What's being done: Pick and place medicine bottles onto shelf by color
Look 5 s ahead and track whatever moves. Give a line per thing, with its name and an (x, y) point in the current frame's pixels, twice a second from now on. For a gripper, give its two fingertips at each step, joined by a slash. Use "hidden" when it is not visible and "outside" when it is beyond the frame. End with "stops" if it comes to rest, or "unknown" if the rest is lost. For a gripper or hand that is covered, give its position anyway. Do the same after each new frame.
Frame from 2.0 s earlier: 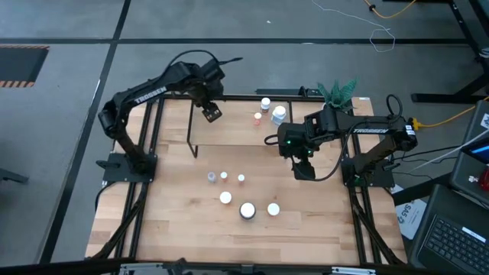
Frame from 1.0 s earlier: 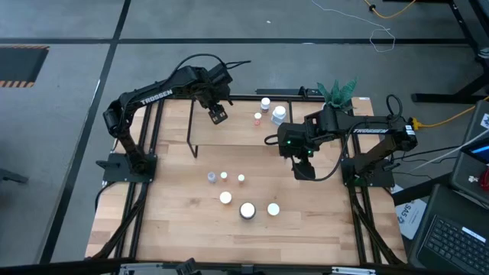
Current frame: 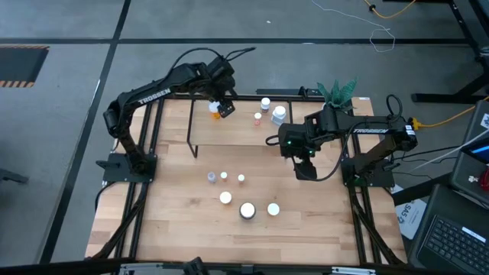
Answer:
orange pill bottle with white cap: (273, 209) (273, 209) (273, 209) (273, 209) (273, 209) hidden hidden hidden (266, 129) stops
robot's left gripper: (224, 95)/(230, 105) (212, 125)/(215, 137) (207, 143)/(209, 158) (206, 142)/(208, 157) (206, 142)/(208, 157) (206, 142)/(208, 157) (206, 139)/(208, 154) stops
robot's right gripper: (295, 171)/(294, 157) (295, 184)/(293, 169) (280, 210)/(275, 196) (276, 217)/(270, 203) (275, 218)/(270, 204) (273, 213)/(270, 203) (276, 198)/(271, 186) (270, 152)/(268, 140) (265, 134)/(266, 124) (265, 133)/(266, 121) (261, 124)/(263, 112)

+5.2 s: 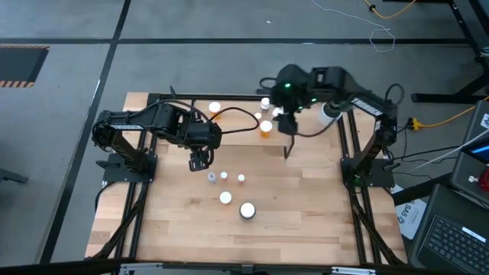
robot's left gripper: (206, 136)/(208, 151) (208, 146)/(211, 160) (199, 165)/(203, 178) (203, 172)/(205, 185) (214, 170)/(215, 183) (212, 171)/(215, 183) (211, 171)/(214, 183) (213, 176)/(214, 181) (211, 161)/(212, 167) (210, 132)/(212, 139) (207, 130)/(209, 136)
robot's right gripper: (273, 121)/(275, 107) (302, 112)/(304, 98) (326, 125)/(328, 113) (318, 136)/(321, 125) stops

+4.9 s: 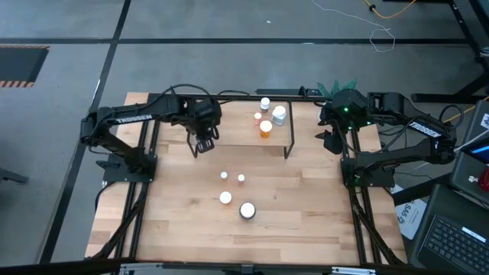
robot's left gripper: (208, 130)/(210, 136) (208, 128)/(211, 135) (214, 122)/(218, 131) (220, 117)/(224, 127) (201, 143)/(203, 154) (196, 148)/(199, 160) stops
robot's right gripper: (316, 137)/(318, 126) (316, 137)/(318, 126) (316, 137)/(318, 126) (311, 147)/(311, 135) (286, 176)/(283, 163) (255, 182)/(253, 170) (241, 181)/(239, 169) (240, 183)/(238, 172) (240, 182)/(239, 171) stops

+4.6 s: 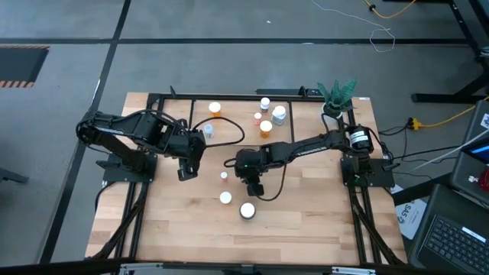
robot's right gripper: (243, 182)/(242, 177) (244, 178)/(242, 172) (244, 142)/(243, 136) (241, 115)/(240, 110) (242, 117)/(242, 111) (241, 118)/(240, 113) (242, 118)/(242, 113) (242, 118)/(242, 113) (241, 119)/(242, 113) (241, 119)/(241, 111) (238, 110)/(240, 97)

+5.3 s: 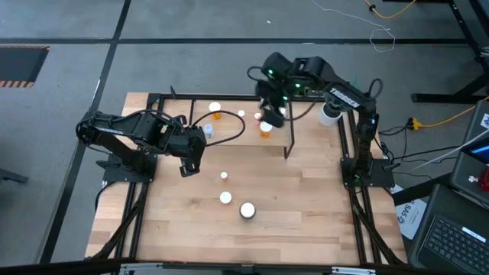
robot's left gripper: (197, 141)/(200, 153) (196, 143)/(199, 155) (201, 157)/(204, 168) (209, 169)/(212, 180) stops
robot's right gripper: (258, 120)/(259, 108) (293, 150)/(291, 138) (299, 181)/(296, 168) (277, 191)/(275, 178) (255, 218)/(250, 204) (245, 222)/(240, 208) (249, 216)/(245, 199) (250, 218)/(245, 200) (249, 218)/(244, 201) (250, 220)/(245, 203) (248, 221)/(244, 205)

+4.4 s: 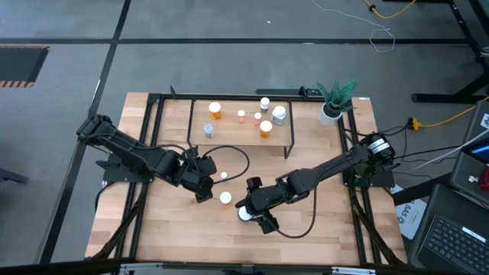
large dark bottle with white cap: (245, 213) hidden hidden hidden hidden hidden (248, 82) (247, 90) (245, 98) (244, 101) (244, 102)
robot's right gripper: (250, 220)/(245, 202) (248, 222)/(244, 205) (247, 215)/(245, 203) (263, 192)/(261, 179) (271, 169)/(271, 155) (271, 108)/(276, 93) (248, 84)/(253, 72) (247, 88)/(251, 79) (245, 98)/(248, 89) (243, 102)/(245, 92) (243, 101)/(245, 91)

